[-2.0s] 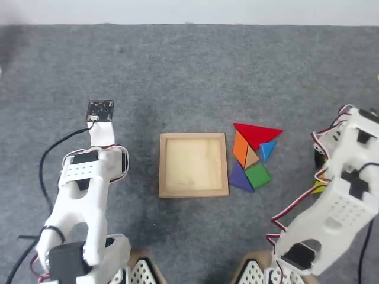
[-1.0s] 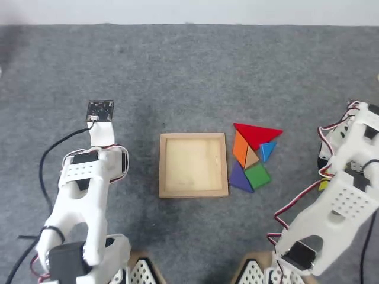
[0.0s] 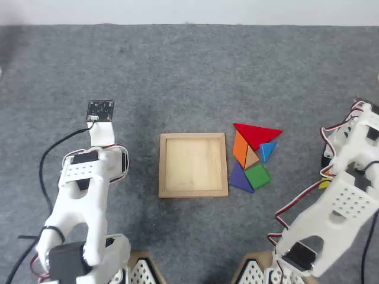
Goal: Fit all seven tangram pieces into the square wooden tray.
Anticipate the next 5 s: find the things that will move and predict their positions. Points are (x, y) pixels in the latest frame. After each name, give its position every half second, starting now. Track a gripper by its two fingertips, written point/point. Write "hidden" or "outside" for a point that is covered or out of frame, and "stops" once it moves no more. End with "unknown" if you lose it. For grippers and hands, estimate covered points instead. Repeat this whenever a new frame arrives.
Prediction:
large yellow triangle: (336, 176) (334, 176) (331, 175) (330, 174) (332, 170) (331, 165) (327, 164) stops
right gripper: (328, 166)/(346, 175) (328, 165)/(346, 175) (324, 165)/(342, 174) (322, 166)/(339, 174) (324, 159)/(341, 169) (328, 152)/(345, 163) (327, 153)/(344, 163) (325, 156)/(340, 166) (325, 159)/(339, 168) (322, 162)/(334, 169) (322, 160)/(330, 166)

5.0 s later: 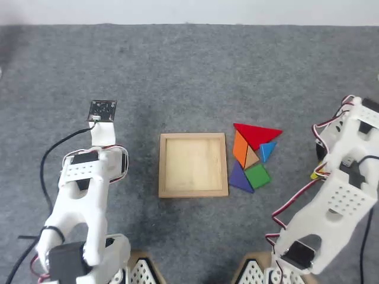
large yellow triangle: (327, 165) (317, 156) (300, 131) (228, 136) (176, 147) (180, 160) (187, 163) (181, 165) (175, 166) stops
right gripper: (322, 160)/(330, 166) (312, 151)/(320, 156) (296, 127)/(304, 131) (223, 133)/(232, 135) (171, 146)/(180, 145) (175, 157)/(185, 154) (189, 159)/(198, 155) (182, 162)/(192, 158) (192, 159)/(201, 155) (232, 145)/(241, 140) (273, 132)/(280, 126)

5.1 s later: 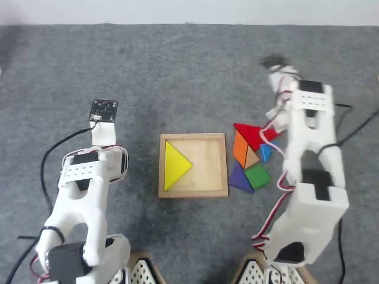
large red triangle: (257, 134) (256, 134) (256, 134) (278, 119) (282, 116) (282, 116) (282, 116) (281, 117) (275, 122) (276, 125) (276, 127)
right gripper: (281, 129)/(288, 123) (272, 134)/(277, 126) (262, 139)/(266, 130) (284, 125)/(289, 118) (312, 137)/(320, 125) (307, 133)/(314, 119) (282, 129)/(287, 112) (281, 129)/(286, 112) (281, 128)/(285, 114) (272, 130)/(282, 117) (267, 131)/(280, 120)

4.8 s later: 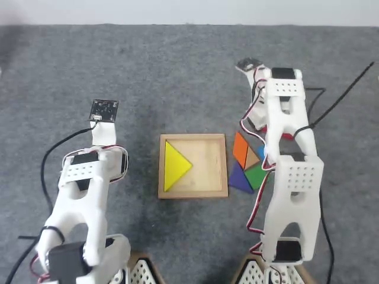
large red triangle: (276, 127) (275, 127) (275, 128) (276, 129) (269, 129) (226, 123) (200, 135) (193, 144) (191, 144) stops
right gripper: (267, 131)/(280, 120) (266, 131)/(279, 121) (266, 131)/(279, 122) (267, 131)/(279, 122) (259, 131)/(270, 122) (221, 130)/(227, 117) (197, 146)/(201, 131) (191, 154)/(194, 139) (190, 155)/(193, 140) (195, 150)/(198, 136) (201, 147)/(204, 134)

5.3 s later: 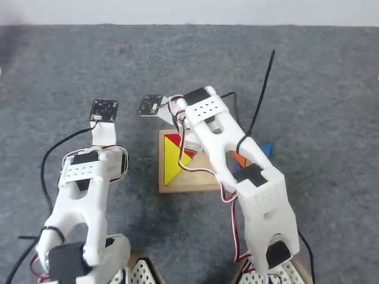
right gripper: (197, 150)/(201, 138) (214, 148)/(221, 138) (259, 146)/(269, 138) (252, 157)/(263, 149) (249, 158)/(261, 152) (246, 149)/(259, 149) (222, 145)/(237, 146) (222, 144)/(240, 148) (226, 150)/(247, 152) (228, 153)/(248, 152) (235, 154)/(250, 150)

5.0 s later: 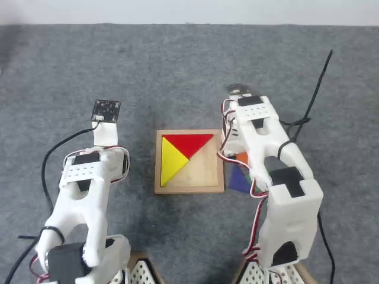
orange parallelogram: (243, 151) (233, 152) (219, 152) (205, 151) (206, 152) (207, 154) (205, 156) (203, 159) (205, 160) (206, 160) (208, 159)
right gripper: (235, 154)/(250, 150) (226, 154)/(240, 149) (211, 153)/(226, 151) (198, 149)/(213, 154) (200, 148)/(214, 155) (202, 148)/(215, 155) (203, 148)/(216, 155) (203, 147)/(216, 153) (200, 152)/(213, 157) (201, 160)/(212, 164) (204, 156)/(216, 161)

